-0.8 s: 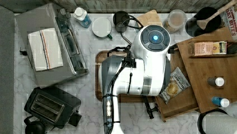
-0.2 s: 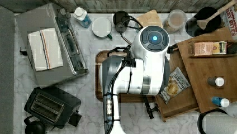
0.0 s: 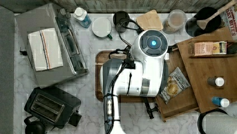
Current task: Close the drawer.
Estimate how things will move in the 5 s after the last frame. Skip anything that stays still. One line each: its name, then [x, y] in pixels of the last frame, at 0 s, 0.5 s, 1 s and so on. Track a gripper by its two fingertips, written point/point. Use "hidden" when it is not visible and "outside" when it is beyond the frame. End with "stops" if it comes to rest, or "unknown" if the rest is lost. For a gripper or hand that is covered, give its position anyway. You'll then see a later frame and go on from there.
wooden drawer with black handle: [171, 84] [171, 84] [171, 84] [171, 84] [171, 84] [171, 84] [178, 82] [186, 79] [197, 75] [202, 73] [203, 73]
small bag of potato chips: [172, 86] [172, 86] [172, 86] [172, 86] [172, 86] [172, 86] [178, 83] hidden hidden hidden hidden
gripper: [137, 61]/[135, 58] [135, 66]/[132, 65] [130, 74]/[127, 74] [129, 89]/[126, 90] [131, 98]/[128, 99] [138, 95]/[135, 97] [148, 92]/[146, 93] [157, 85]/[154, 86] [170, 81]/[167, 82] [178, 77]/[175, 79] [178, 77]/[175, 79]

